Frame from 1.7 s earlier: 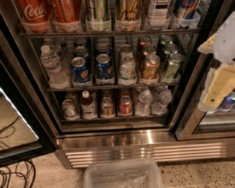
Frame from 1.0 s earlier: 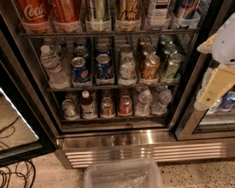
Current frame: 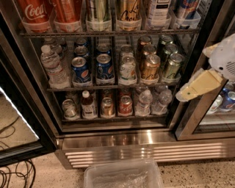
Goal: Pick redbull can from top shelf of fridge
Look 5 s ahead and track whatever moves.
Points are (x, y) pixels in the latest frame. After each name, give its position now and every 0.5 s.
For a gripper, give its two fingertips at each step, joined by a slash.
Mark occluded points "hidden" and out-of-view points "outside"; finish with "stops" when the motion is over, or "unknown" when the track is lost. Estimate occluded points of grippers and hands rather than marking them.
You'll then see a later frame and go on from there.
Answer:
robot gripper with yellow fingers: (178, 97)/(204, 51) (176, 90)/(202, 45) (175, 79)/(206, 36) (173, 70)/(211, 28) (171, 67)/(211, 26) (170, 58)/(216, 17) (171, 48)/(218, 9) (174, 38)/(219, 4) (176, 30)/(219, 2) (179, 22)/(219, 1) (179, 18)/(215, 0)

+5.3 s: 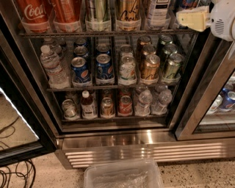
robot gripper with yellow fingers: (178, 17)/(211, 0) (176, 17)/(207, 1) (177, 16)/(206, 1) (178, 14)/(207, 2) (179, 13)/(207, 2) (179, 13)/(207, 2) (179, 13)/(206, 3) (180, 11)/(207, 2) (180, 10)/(207, 1) (176, 9)/(203, 1) (167, 7)/(193, 1)

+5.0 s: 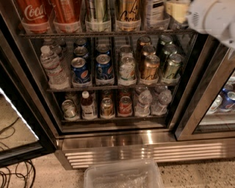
blue and silver Red Bull can: (183, 10) (182, 10) (181, 10) (181, 10) (183, 10) (185, 8) (185, 5) (186, 1) (189, 0) (203, 2) (205, 4)
robot gripper with yellow fingers: (167, 7)/(193, 1) (165, 8)/(191, 2) (166, 8)/(189, 2) (167, 7)/(187, 3) (171, 6)/(189, 3) (175, 4)/(191, 2) (175, 1)/(192, 0) (177, 0)/(194, 0) (179, 0)/(197, 0) (191, 0)/(208, 0) (193, 1)/(208, 0)

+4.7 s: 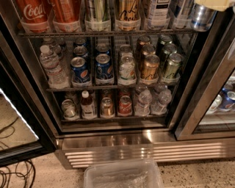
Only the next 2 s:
blue and silver Red Bull can: (207, 3) (204, 5) (188, 16) (172, 28) (170, 32)
robot gripper with yellow fingers: (195, 0)/(211, 0) (192, 2)/(207, 0) (174, 15)/(188, 9) (157, 29)/(171, 19) (156, 34)/(169, 24)

